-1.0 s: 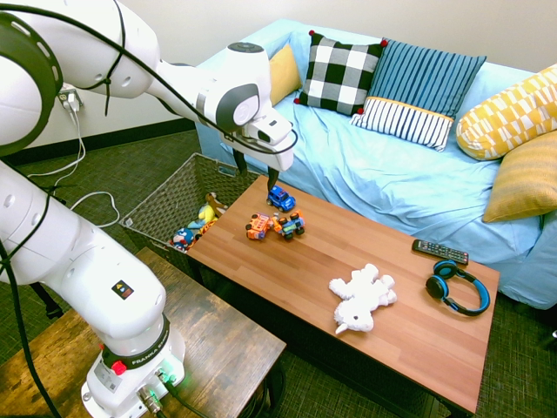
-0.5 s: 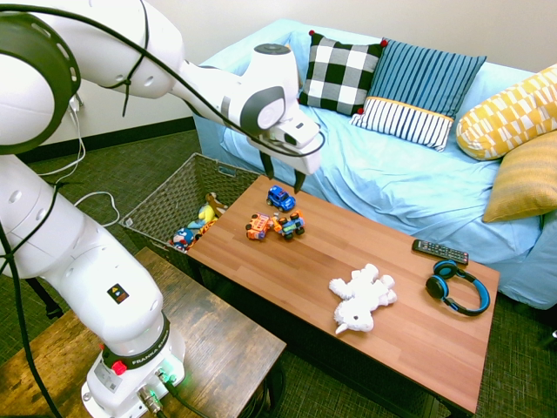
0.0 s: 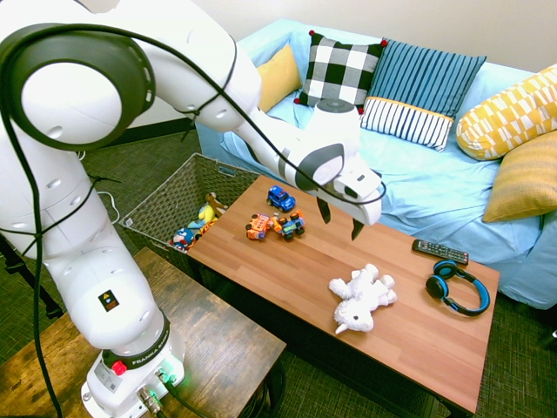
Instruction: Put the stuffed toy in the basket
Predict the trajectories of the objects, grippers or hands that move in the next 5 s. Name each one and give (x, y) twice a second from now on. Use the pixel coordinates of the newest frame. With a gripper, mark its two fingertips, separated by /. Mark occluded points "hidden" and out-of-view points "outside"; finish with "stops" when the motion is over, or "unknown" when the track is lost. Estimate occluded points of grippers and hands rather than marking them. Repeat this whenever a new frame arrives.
white stuffed unicorn: (362, 299) (362, 299) (362, 299) (362, 299) (360, 298) (360, 294) (352, 261) (312, 198) (243, 165) (212, 175) (204, 178)
gripper: (354, 237)/(330, 221) (370, 281)/(347, 263) (374, 306)/(353, 287) (375, 324)/(355, 303) (372, 321)/(354, 301) (366, 315)/(357, 304) (358, 271)/(356, 268) (309, 198)/(306, 196) (243, 169)/(241, 168) (208, 180)/(205, 179) (206, 184)/(204, 183)

